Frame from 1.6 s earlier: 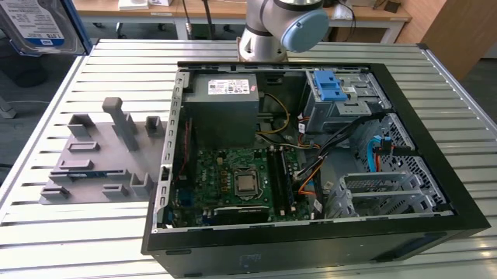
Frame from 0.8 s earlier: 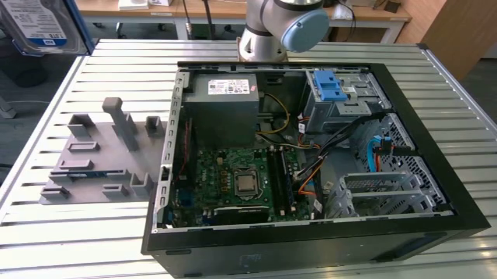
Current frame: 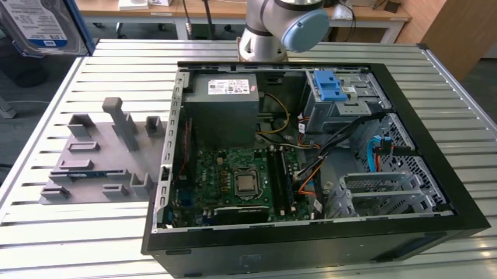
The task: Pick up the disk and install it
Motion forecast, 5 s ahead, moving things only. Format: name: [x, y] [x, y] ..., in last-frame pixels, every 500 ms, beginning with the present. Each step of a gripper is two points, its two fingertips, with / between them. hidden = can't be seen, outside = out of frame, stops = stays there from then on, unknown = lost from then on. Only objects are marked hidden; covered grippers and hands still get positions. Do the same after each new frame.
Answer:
hard disk in blue caddy: [39, 10] [40, 10] [42, 11] [43, 11] [45, 11] [47, 11] [49, 11] [51, 11] [54, 11] [56, 11] [58, 11]

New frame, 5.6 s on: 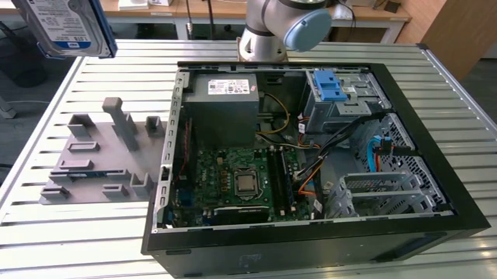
hard disk in blue caddy: [61, 11] [63, 11] [65, 11] [68, 12] [71, 12] [75, 12] [78, 12] [82, 12] [87, 13] [95, 13] [102, 14]

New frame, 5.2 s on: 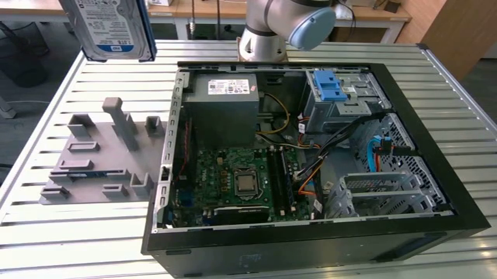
hard disk in blue caddy: [105, 14] [111, 15] [116, 15] [122, 16] [131, 17] [139, 19] [144, 20] [149, 21] [154, 22] [159, 22] [164, 23]
black robot gripper: outside outside outside outside outside outside outside [116, 2]/[119, 0] [121, 4]/[124, 1] [126, 4]/[129, 1] [132, 5]/[135, 2]

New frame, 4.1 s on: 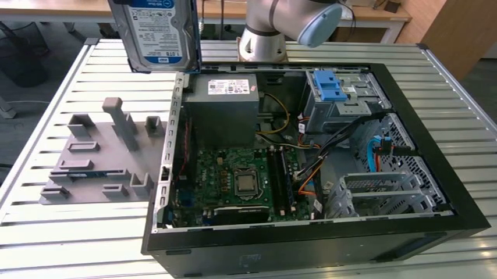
hard disk in blue caddy: [155, 22] [160, 22] [165, 23] [170, 23] [175, 24] [181, 24] [186, 25] [192, 25] [198, 26] [207, 26] [215, 27]
black robot gripper: [122, 4]/[125, 1] [128, 5]/[131, 1] [133, 5]/[136, 2] [139, 6]/[141, 2] [145, 7]/[147, 3] [151, 8]/[153, 3] [157, 8]/[159, 4] [163, 9]/[165, 4] [170, 9]/[172, 5] [180, 10]/[181, 5] [188, 11]/[189, 6]

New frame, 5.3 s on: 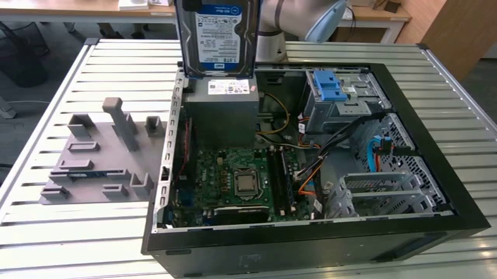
hard disk in blue caddy: [219, 27] [226, 28] [234, 28] [243, 29] [251, 30] [256, 32] [259, 35] [260, 42] [262, 47] stops
black robot gripper: [193, 11]/[194, 6] [201, 12]/[202, 7] [210, 13]/[210, 8] [219, 14]/[220, 9] [229, 15]/[230, 10] [234, 17]/[235, 13] [236, 22]/[237, 17] [237, 29]/[238, 24] [239, 35]/[239, 30] stops

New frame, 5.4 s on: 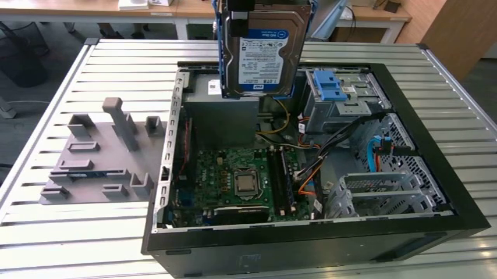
hard disk in blue caddy: [262, 47] [262, 47] [262, 48] [262, 50] [264, 56] [265, 62] [275, 64] [282, 67] [287, 73] [291, 79] [296, 84]
black robot gripper: [239, 36]/[239, 30] [239, 36]/[239, 30] [239, 36]/[239, 31] [239, 39]/[239, 33] [239, 46]/[240, 40] [240, 51]/[241, 46] [251, 53]/[251, 48] [259, 57]/[259, 51] [264, 63]/[264, 57] [269, 70]/[269, 64] [274, 76]/[273, 70]

